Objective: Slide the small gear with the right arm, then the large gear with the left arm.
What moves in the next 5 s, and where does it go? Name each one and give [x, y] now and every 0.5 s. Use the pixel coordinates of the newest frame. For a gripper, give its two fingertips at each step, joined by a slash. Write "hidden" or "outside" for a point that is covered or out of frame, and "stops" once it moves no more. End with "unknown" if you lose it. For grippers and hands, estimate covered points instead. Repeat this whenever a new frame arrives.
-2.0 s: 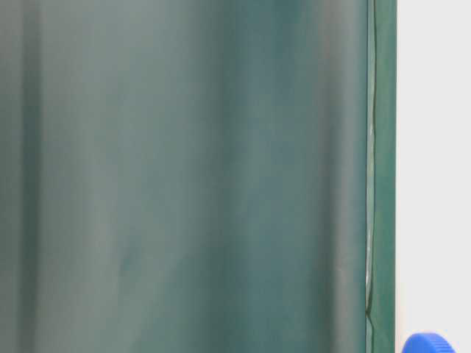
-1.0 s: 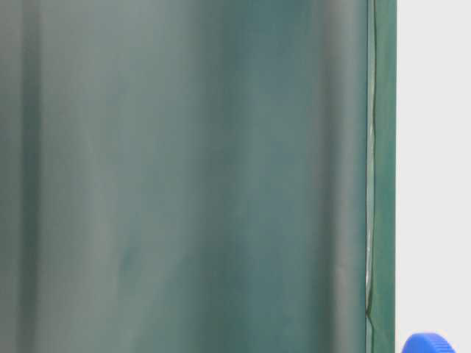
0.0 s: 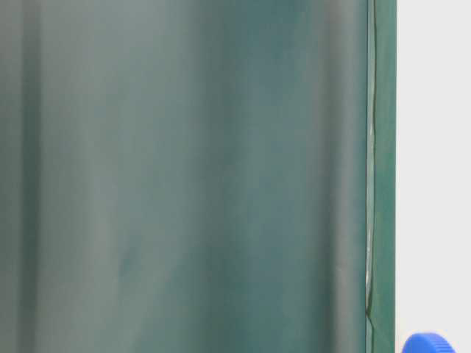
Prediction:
small blue gear: hidden hidden hidden hidden hidden [426, 1] [431, 61] [435, 218] [440, 292] [440, 292] [440, 285]
right gripper: outside outside outside outside outside outside [411, 82]/[412, 76] [411, 222]/[413, 216] [414, 299]/[418, 293] [414, 299]/[418, 293] [415, 292]/[419, 286]

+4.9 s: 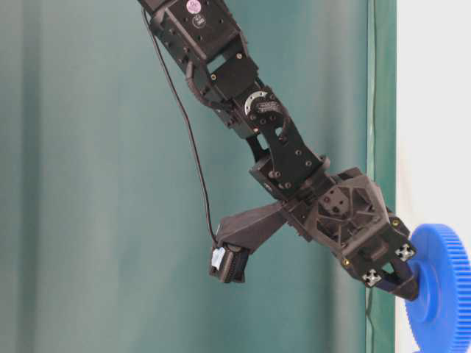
small blue gear: [440, 292] [442, 242] [438, 137] [435, 24] hidden hidden hidden hidden hidden hidden hidden
right gripper: [414, 299]/[418, 293] [419, 246]/[422, 240] [415, 141]/[418, 134] outside outside outside outside outside outside outside outside

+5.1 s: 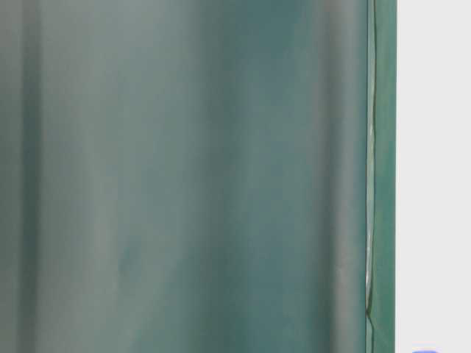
large blue gear: [425, 352] [426, 349] [428, 345] [432, 307] [434, 158] [437, 63] [438, 51] [439, 50] [436, 169] [438, 302] hidden
left gripper: outside outside outside outside [409, 151]/[411, 158] [412, 53]/[415, 60] [413, 37]/[416, 43] [414, 35]/[417, 42] [411, 162]/[413, 169] [416, 309]/[418, 317] outside

